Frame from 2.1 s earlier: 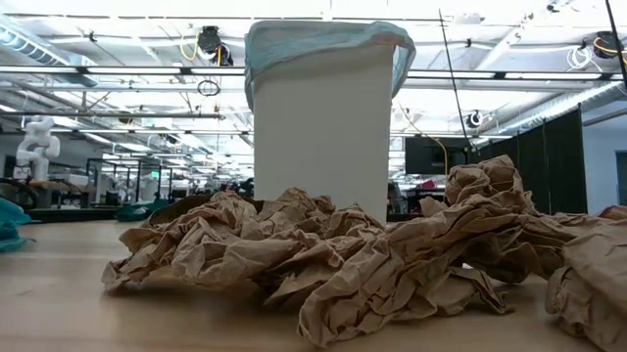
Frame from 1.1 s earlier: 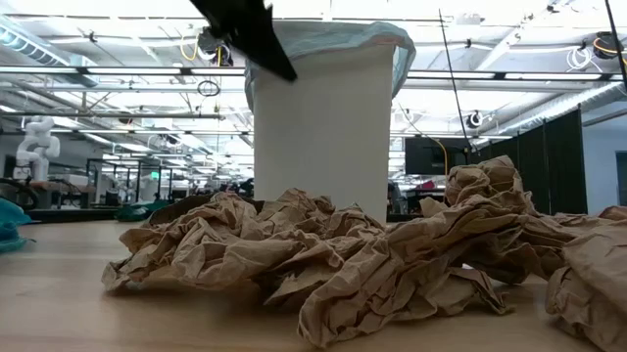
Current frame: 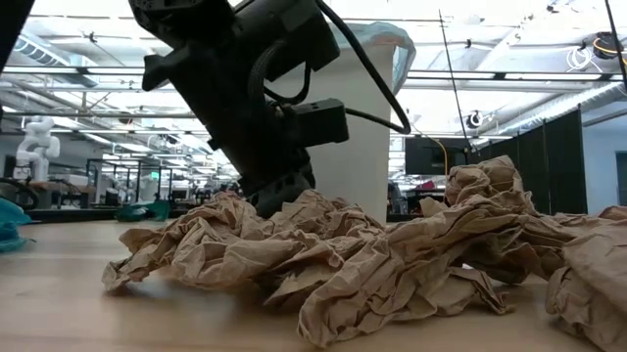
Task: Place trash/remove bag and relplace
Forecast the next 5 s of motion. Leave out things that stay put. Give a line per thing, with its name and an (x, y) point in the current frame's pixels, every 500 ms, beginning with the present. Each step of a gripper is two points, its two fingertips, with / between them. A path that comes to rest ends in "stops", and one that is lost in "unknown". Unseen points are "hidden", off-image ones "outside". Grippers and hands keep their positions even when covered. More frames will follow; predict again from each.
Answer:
large crumpled brown paper: (235, 249) (231, 250) (227, 250) (223, 250) (223, 250) (223, 250) (222, 250) (222, 250) (204, 256) (191, 260) (191, 260)
small crumpled brown paper: (315, 220) (331, 219) (346, 218) (359, 217) (359, 217) (359, 217) (352, 217) (346, 217) (330, 95) (319, 4) hidden
brown cardboard piece: (223, 221) (242, 220) (260, 220) (274, 219) (274, 219) (274, 219) (277, 217) (279, 215) (271, 207) (259, 212) (250, 229)
robot's left gripper: (319, 242)/(319, 242) (338, 228)/(338, 228) (356, 104)/(356, 104) outside outside outside outside outside outside outside outside
robot's right gripper: outside outside outside outside outside (397, 59)/(397, 81) (396, 192)/(394, 201) (391, 211)/(390, 213) (375, 148)/(375, 148) outside outside

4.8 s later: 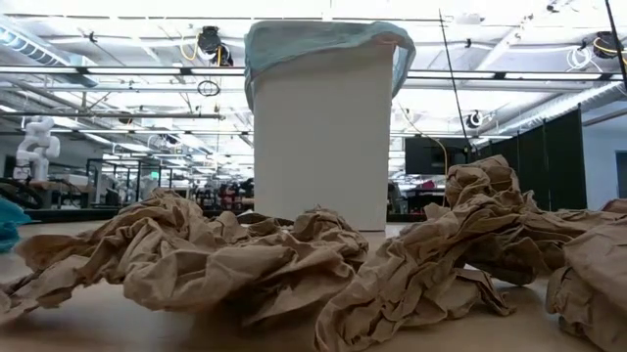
white trash bin with blue liner: (325, 123) (325, 123) (325, 123) (326, 122) (345, 116) (368, 109) (369, 108) (365, 109) (359, 110) (347, 114) (335, 118)
robot's right gripper: outside outside (330, 22)/(332, 24) (335, 13)/(339, 22) outside outside outside (453, 135)/(453, 135) (391, 144)/(391, 144) (360, 136)/(360, 136) (359, 107)/(359, 107)

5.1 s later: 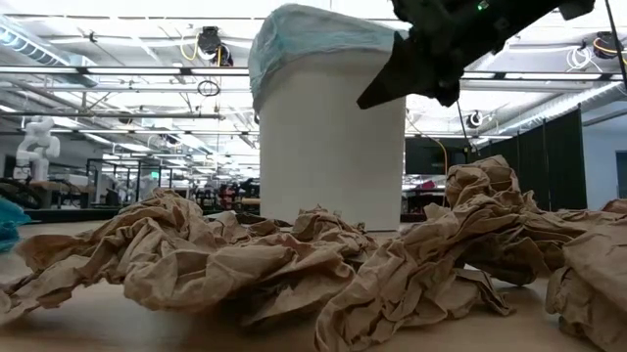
robot's left gripper: outside (307, 114)/(307, 114) (301, 135)/(301, 135) (288, 106)/(288, 106) (202, 118)/(202, 118) (179, 196)/(175, 199) (176, 202)/(159, 217) (192, 221)/(181, 242) (226, 209)/(227, 211) (226, 68)/(226, 68) outside
robot's right gripper: (361, 103)/(361, 103) (369, 26)/(369, 26) (374, 14)/(374, 14) (376, 5)/(376, 6) (384, 28)/(385, 37) (375, 53)/(376, 62) (374, 54)/(376, 63) (373, 55)/(376, 64) (369, 59)/(372, 67) (370, 60)/(373, 68) (365, 49)/(368, 58)

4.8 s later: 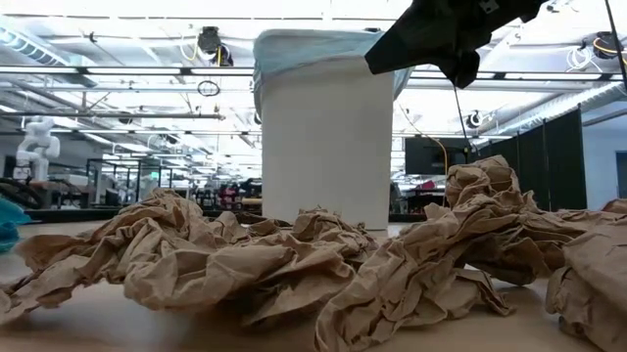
robot's left gripper: outside outside (302, 1)/(302, 1) (299, 10)/(303, 3) (289, 17)/(289, 8) outside (238, 16)/(232, 7) (239, 16)/(233, 6) (235, 12)/(229, 1) stops
robot's right gripper: (369, 60)/(372, 67) (364, 46)/(367, 55) (366, 37)/(369, 47) (368, 34)/(370, 45) (388, 49)/(389, 60) (515, 98)/(509, 109) (614, 230)/(594, 230) (610, 183)/(588, 186) outside/(620, 205) outside/(608, 234) (576, 259)/(561, 252)

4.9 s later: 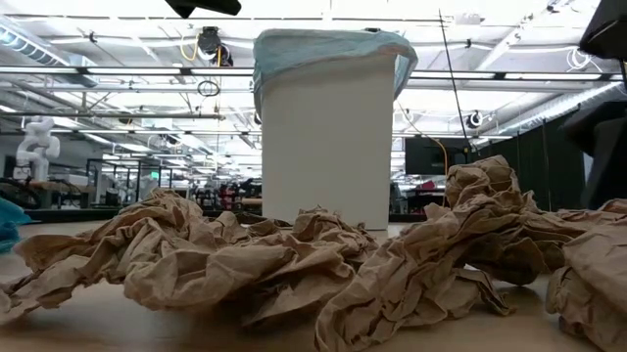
white plastic wrapper: hidden (392, 219) (370, 233) (364, 237) (358, 236) hidden hidden hidden hidden hidden hidden
robot's left gripper: (235, 11)/(229, 0) (233, 8)/outside (232, 7)/outside (229, 3)/outside outside outside (211, 2)/outside outside (181, 20)/(173, 12) (182, 21)/(174, 12) (192, 14)/(185, 5)
robot's right gripper: (590, 249)/(573, 244) (488, 250)/(488, 249) (459, 191)/(459, 190) (509, 230)/(479, 201) (463, 266)/(449, 236) (425, 206)/(425, 206) (395, 27)/(395, 27) outside (345, 4)/(345, 4) outside outside

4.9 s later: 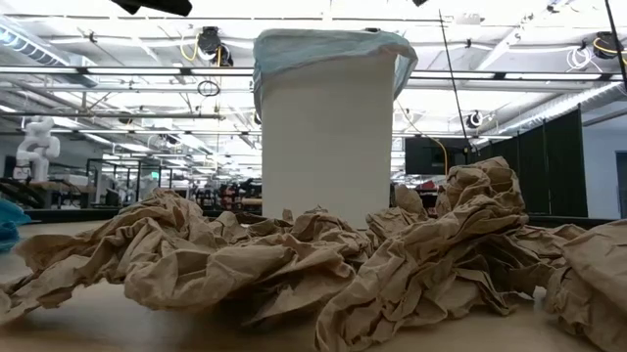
large crumpled brown paper: (191, 260) (191, 260) (191, 260) (183, 261) (176, 263) stops
long twisted brown paper: (439, 270) (439, 270) (439, 270) (421, 281) (465, 286) stops
brown paper wad: (474, 202) (474, 202) (474, 202) (457, 200) (395, 208) (387, 209) (384, 208) (381, 208) (379, 119) hidden (351, 4)
folded crumpled brown paper: (594, 284) (594, 284) (594, 284) (595, 285) (562, 265) stops
robot's left gripper: (189, 12)/(182, 2) (195, 18)/(189, 9) (195, 17)/(189, 9) (196, 17)/(189, 8) (195, 17)/(189, 8) (195, 18)/(188, 9) (195, 16)/(189, 8) (195, 16)/(188, 7) (195, 16)/(188, 7) (195, 24)/(188, 15) (196, 23)/(189, 14)
robot's right gripper: outside (430, 26)/(424, 40) (462, 145)/(449, 159) (478, 211)/(462, 220) (433, 212)/(433, 212) (434, 88)/(425, 101) (419, 129)/(398, 165) (383, 220)/(382, 230) (345, 96)/(345, 96) outside outside

